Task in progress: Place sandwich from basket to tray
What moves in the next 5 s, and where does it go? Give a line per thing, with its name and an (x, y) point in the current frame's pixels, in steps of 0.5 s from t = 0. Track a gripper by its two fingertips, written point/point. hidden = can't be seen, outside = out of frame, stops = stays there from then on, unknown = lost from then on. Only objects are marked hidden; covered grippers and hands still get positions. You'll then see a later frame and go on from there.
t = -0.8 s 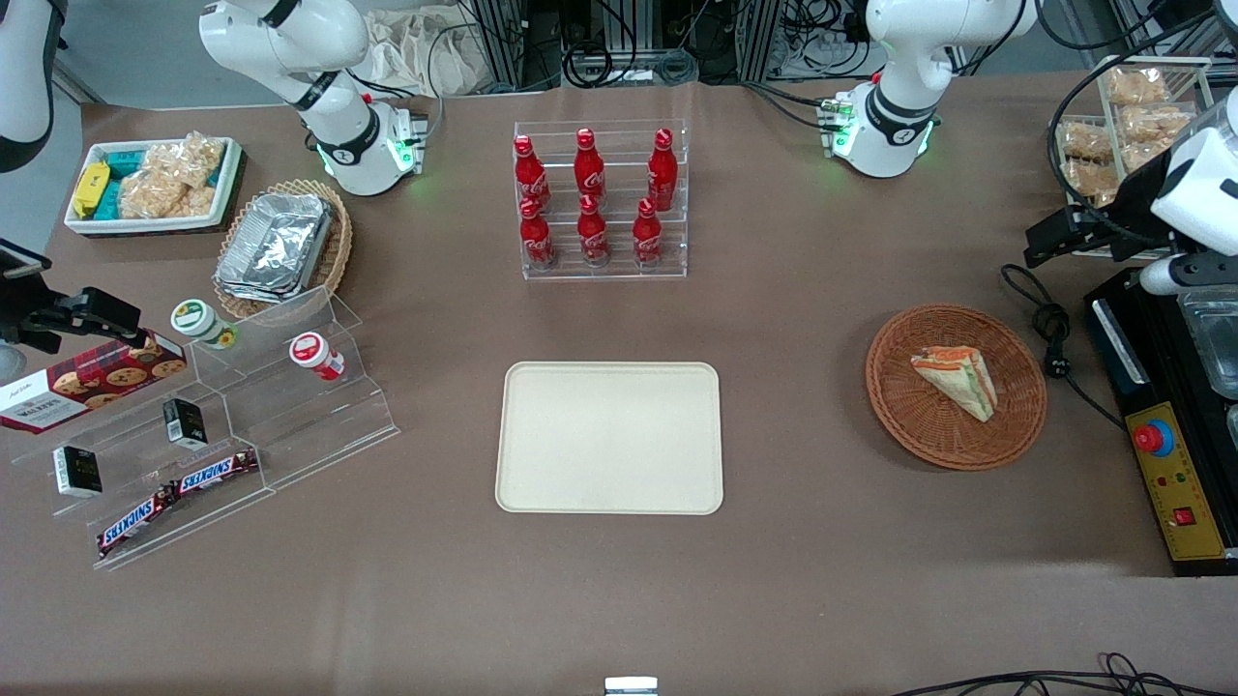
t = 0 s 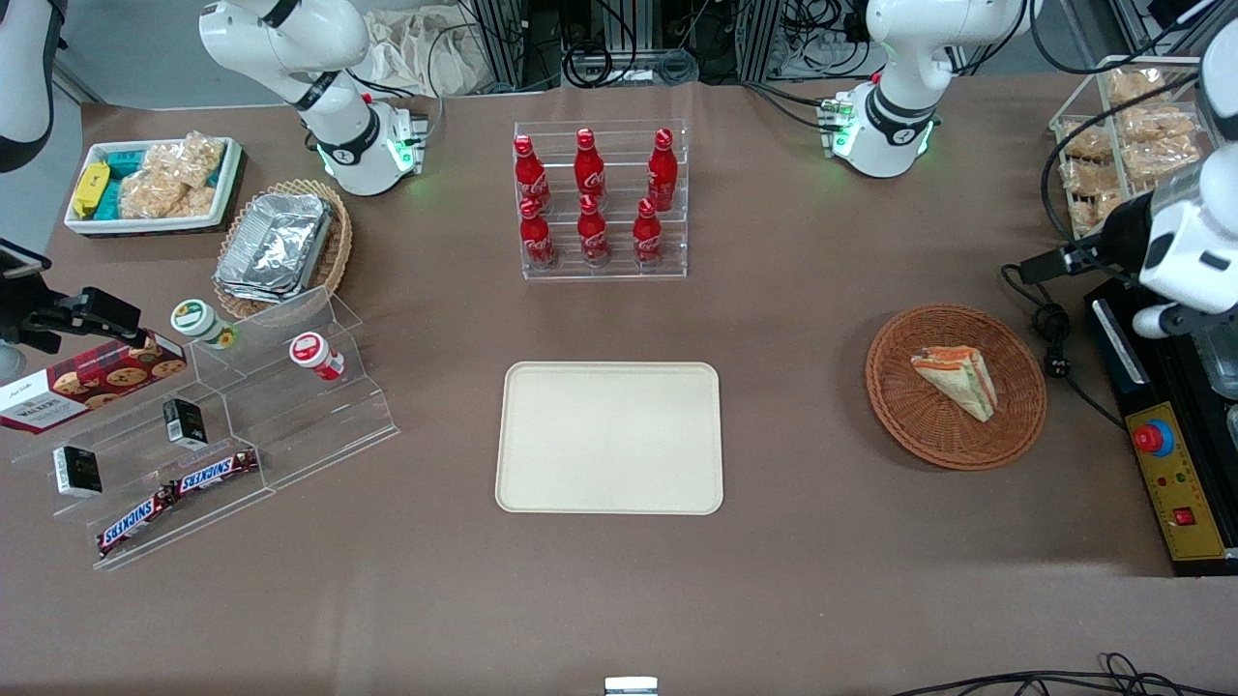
triangular sandwich: (959, 379) (959, 379) (959, 379) (956, 379) (868, 388) (773, 397) (716, 407) (704, 418) (694, 427) stops
right gripper: (1021, 265)/(1021, 280) (978, 347)/(985, 361) (948, 382)/(958, 397) (940, 380)/(954, 397) (855, 388)/(870, 401) (762, 399)/(780, 405) (707, 403)/(724, 408) (696, 399)/(708, 409) (701, 393)/(709, 408) (813, 345)/(820, 364) (930, 267)/(934, 290)

